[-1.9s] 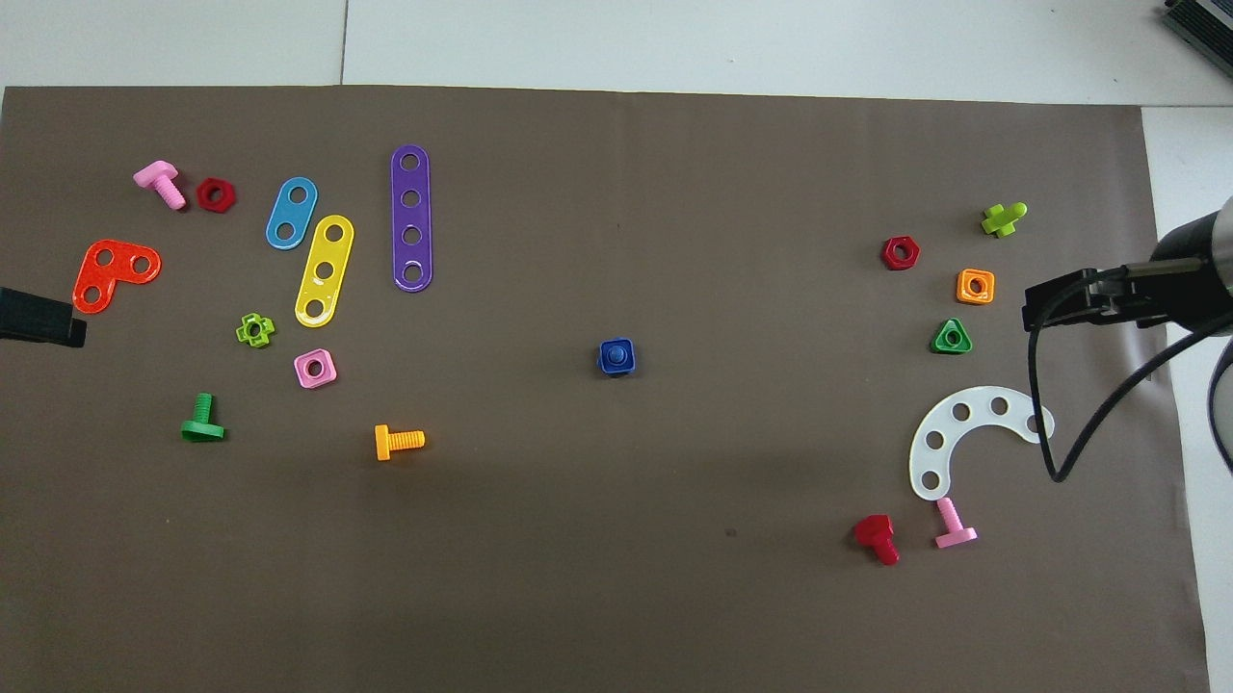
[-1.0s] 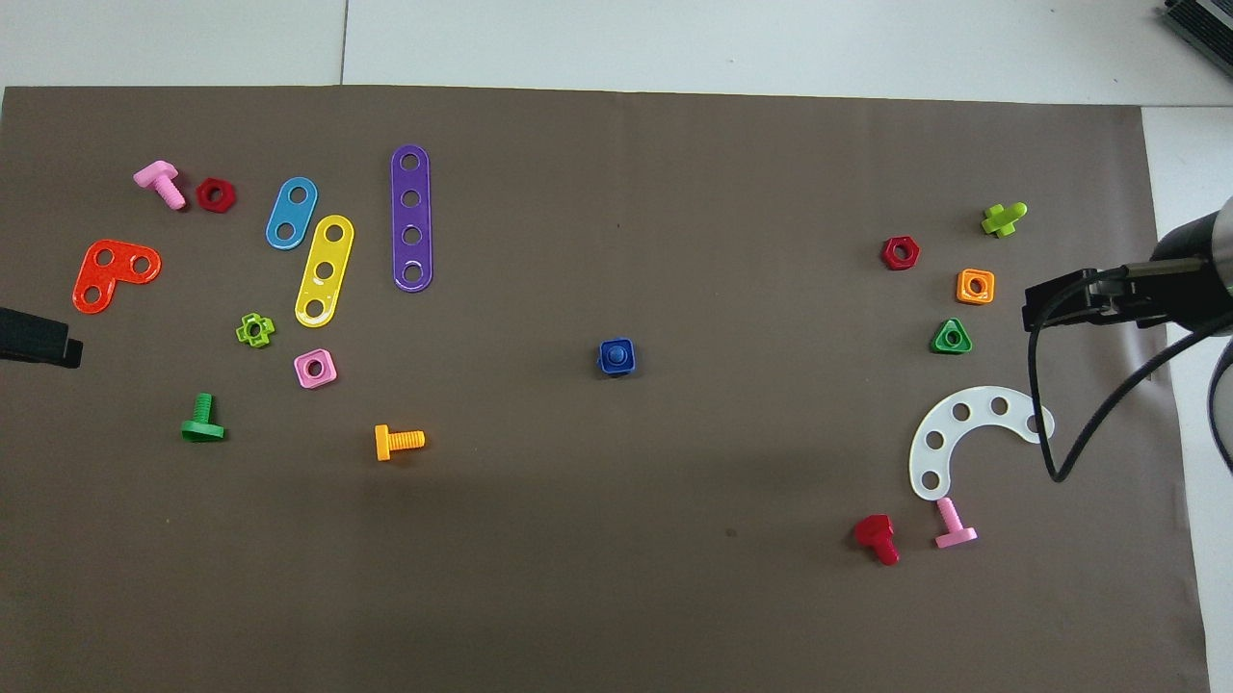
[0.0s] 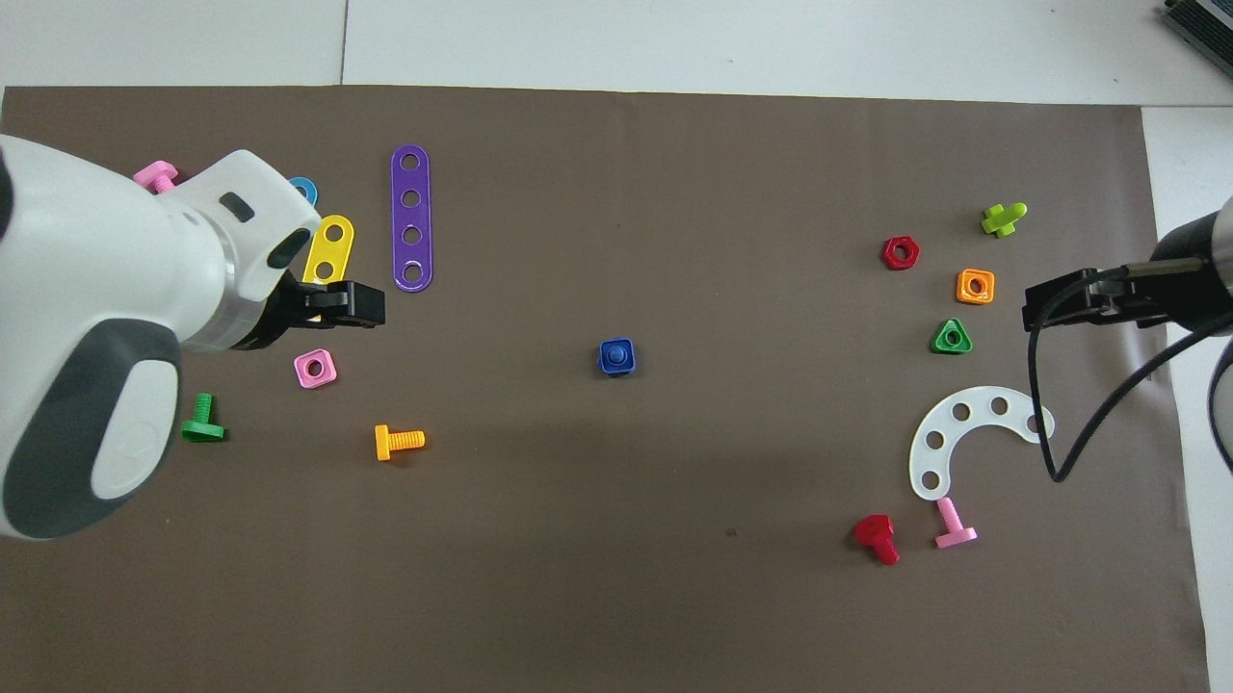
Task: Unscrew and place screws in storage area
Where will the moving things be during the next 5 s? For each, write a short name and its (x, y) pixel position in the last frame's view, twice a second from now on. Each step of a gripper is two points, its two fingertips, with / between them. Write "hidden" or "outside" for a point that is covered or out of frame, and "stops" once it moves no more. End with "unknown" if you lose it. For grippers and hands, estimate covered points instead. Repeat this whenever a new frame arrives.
robot's left gripper: (362, 312)/(267, 316) (519, 308)/(437, 320) (613, 324)/(540, 337) (642, 333)/(576, 345) (644, 347)/(583, 358) (642, 346)/(587, 355) (640, 350)/(587, 359) (635, 347)/(593, 354) (630, 338)/(597, 343) (630, 332)/(596, 337) (589, 328)/(554, 334)

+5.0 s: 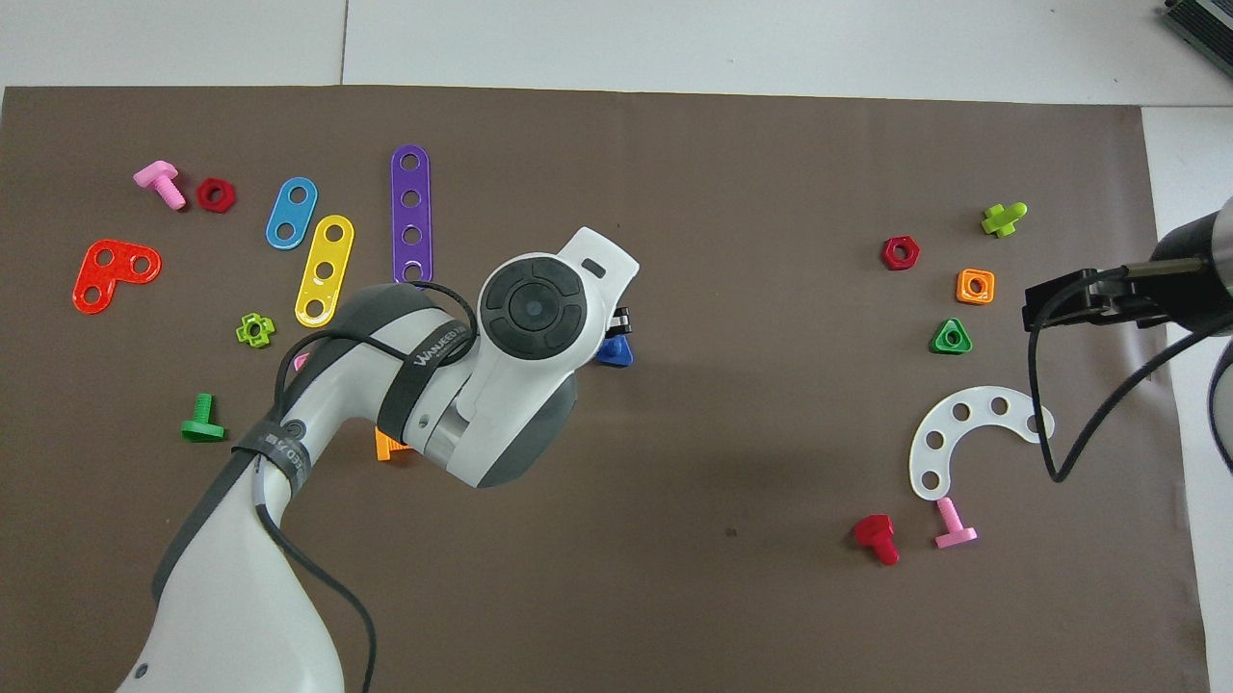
blue square nut: hidden (449, 333) (406, 340) (389, 343) stops
robot's left gripper: (582, 329)/(547, 335) (479, 321)/(444, 326) (416, 322)/(383, 324) (414, 330)/(355, 333) (368, 314)/(293, 318) (179, 301)/(83, 299) (63, 265)/outside (74, 288)/outside (71, 294)/outside (82, 288)/outside (98, 305)/outside
robot's right gripper: (1137, 312)/(1030, 316) (1137, 312)/(1030, 316) (1115, 301)/(1010, 307) (836, 304)/(750, 306) (654, 335)/(584, 332) (639, 342)/(580, 345) (631, 339)/(593, 341) stops

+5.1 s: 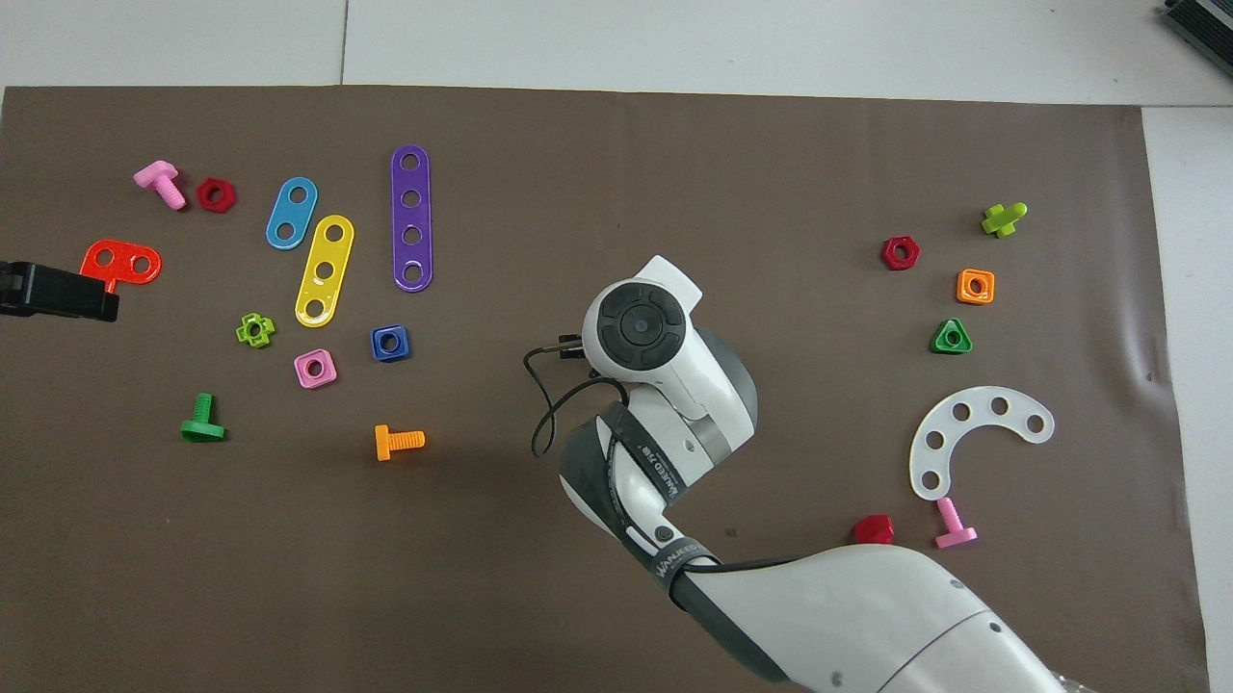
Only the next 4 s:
blue triangular-head screw: hidden hidden (711, 287) (864, 290) (890, 311) (893, 334) stops
robot's left gripper: (101, 305)/outside (111, 327)/(0, 319) (104, 339)/outside stops
robot's right gripper: (632, 341)/(602, 344) (627, 346)/(613, 347) (697, 293)/(683, 294) (892, 274)/(877, 277) (905, 327)/(892, 329) (917, 326)/(881, 333) (1020, 270)/(938, 267) (1200, 328)/(1094, 310) (1190, 349)/(1084, 334)

